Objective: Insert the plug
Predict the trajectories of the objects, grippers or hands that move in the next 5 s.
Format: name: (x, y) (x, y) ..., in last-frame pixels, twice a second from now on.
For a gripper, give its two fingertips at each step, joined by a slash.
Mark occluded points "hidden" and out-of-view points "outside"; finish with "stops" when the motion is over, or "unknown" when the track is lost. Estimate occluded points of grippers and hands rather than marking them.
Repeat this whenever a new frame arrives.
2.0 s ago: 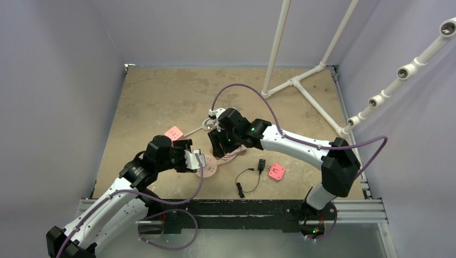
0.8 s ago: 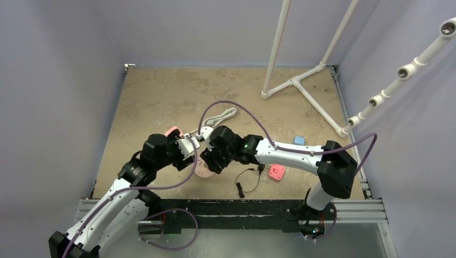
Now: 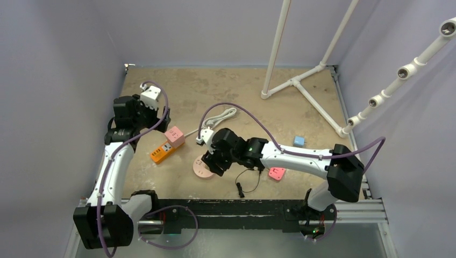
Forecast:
robot's left gripper: (151, 112)/(170, 119) (159, 122)/(175, 131) (160, 124)/(176, 133) stops

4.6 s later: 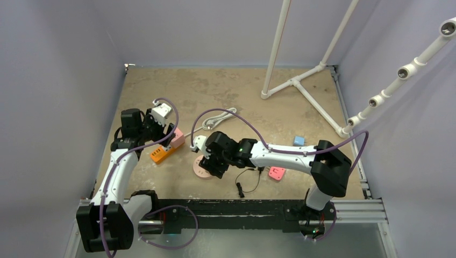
robot's left gripper: (163, 126)/(175, 134) (163, 126)/(175, 134) (163, 126)/(175, 134) (163, 126)/(174, 134) (163, 126)/(175, 134) (163, 126)/(175, 134) (163, 126)/(175, 134) (164, 126)/(175, 134) (164, 125)/(175, 133) (164, 122)/(175, 130) (162, 116)/(173, 124)
robot's right gripper: (211, 173)/(216, 161) (210, 173)/(215, 161) (210, 173)/(215, 161) (209, 172)/(214, 161) (210, 171)/(215, 160) (212, 171)/(217, 159) (211, 171)/(217, 160) (208, 170)/(213, 159) (207, 170)/(211, 159) (206, 171)/(211, 160) (199, 169)/(206, 159)

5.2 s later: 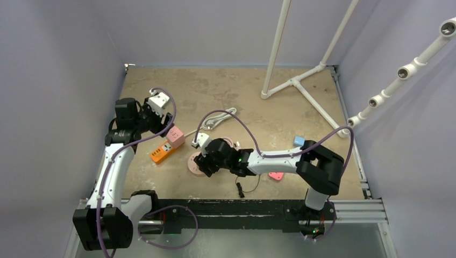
robot's left gripper: (162, 115)/(173, 124) (167, 122)/(177, 131) (168, 125)/(178, 134) (175, 131)/(182, 143) (185, 151)/(186, 157) (192, 166)/(191, 170) (193, 171)/(191, 174) (193, 168)/(191, 174) (195, 170)/(193, 173) (195, 172)/(194, 176) (194, 168)/(189, 179)
robot's right gripper: (199, 170)/(207, 160) (191, 173)/(200, 164) (194, 174)/(206, 162) (190, 168)/(204, 153) (195, 165)/(204, 155) stops

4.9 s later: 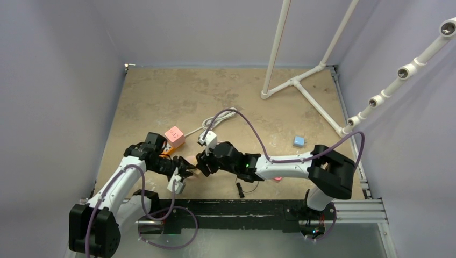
round pink power socket: (192, 167) (191, 163) (191, 163) (191, 164) (191, 164) (191, 165) hidden hidden hidden (202, 163) (216, 173)
tan cube plug adapter: (195, 168) (187, 158) hidden hidden (192, 167) (197, 167) hidden hidden hidden hidden hidden
black plug with thin cable: (261, 165) (261, 165) (261, 165) (261, 165) (261, 165) (261, 165) (261, 165) (261, 165) (261, 165) (258, 163) (255, 152)
robot's left gripper: (195, 171)/(193, 176) (185, 149)/(180, 171) (172, 134)/(177, 156) (170, 130)/(177, 151) (192, 142)/(188, 164) (210, 146)/(202, 167) (211, 150)/(202, 170) (208, 152)/(197, 172) (205, 155)/(197, 169) (215, 157)/(210, 169) (231, 161)/(229, 181)
robot's right gripper: (196, 167)/(204, 158) (189, 162)/(203, 147) (184, 169)/(197, 154) (201, 169)/(212, 154) (220, 150)/(238, 145) (244, 154)/(263, 157) (248, 155)/(263, 158) (251, 157)/(267, 161) (251, 159)/(266, 163) (256, 162)/(261, 163) (255, 151)/(260, 152)

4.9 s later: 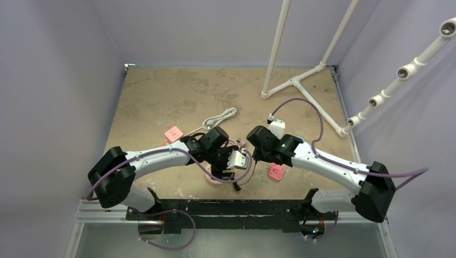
black plug with thin cable: (257, 155) (241, 136) (225, 117) (212, 115) (210, 128) (207, 134) (207, 137) (208, 138) (208, 139) (207, 144) (209, 146)
robot's left gripper: (231, 164)/(229, 179) (236, 144)/(237, 168) (214, 105)/(227, 128) (200, 116)/(211, 137) (206, 129)/(210, 141) (208, 134)/(210, 139) (208, 136)/(209, 143) (207, 141)/(208, 152) (208, 141)/(208, 147) (205, 144)/(205, 150) (206, 147)/(206, 152)
robot's right gripper: (255, 153)/(261, 155) (254, 125)/(259, 126) (233, 91)/(238, 90) (210, 114)/(212, 108) (210, 130)/(210, 123) (205, 139)/(205, 132) (205, 140)/(204, 133) (207, 143)/(205, 136) (207, 144)/(205, 124) (210, 126)/(211, 107) (207, 144)/(208, 128)

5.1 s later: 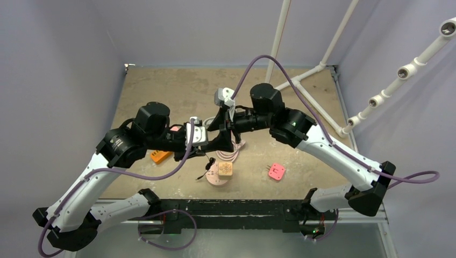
black plug with thin cable: (209, 146) (207, 149) (211, 153) (208, 150) (204, 142) (202, 138) (202, 141) (204, 141) (202, 141) (186, 142) (179, 145)
robot's left gripper: (206, 147)/(206, 152) (204, 148)/(204, 154) (185, 123)/(190, 153) (184, 116)/(192, 145) (190, 126)/(198, 152) (200, 135)/(203, 143) (199, 132)/(205, 149) (205, 138)/(206, 142) (203, 135)/(205, 140) (188, 137)/(192, 141) (181, 140)/(185, 144)
robot's right gripper: (206, 147)/(207, 131) (207, 149)/(207, 146) (215, 154)/(214, 149) (213, 159)/(211, 154) (209, 146)/(207, 140) (205, 145)/(203, 139) (205, 146)/(202, 140) (205, 147)/(203, 142) (203, 151)/(197, 132) (204, 133)/(212, 112) (206, 168)/(214, 149)

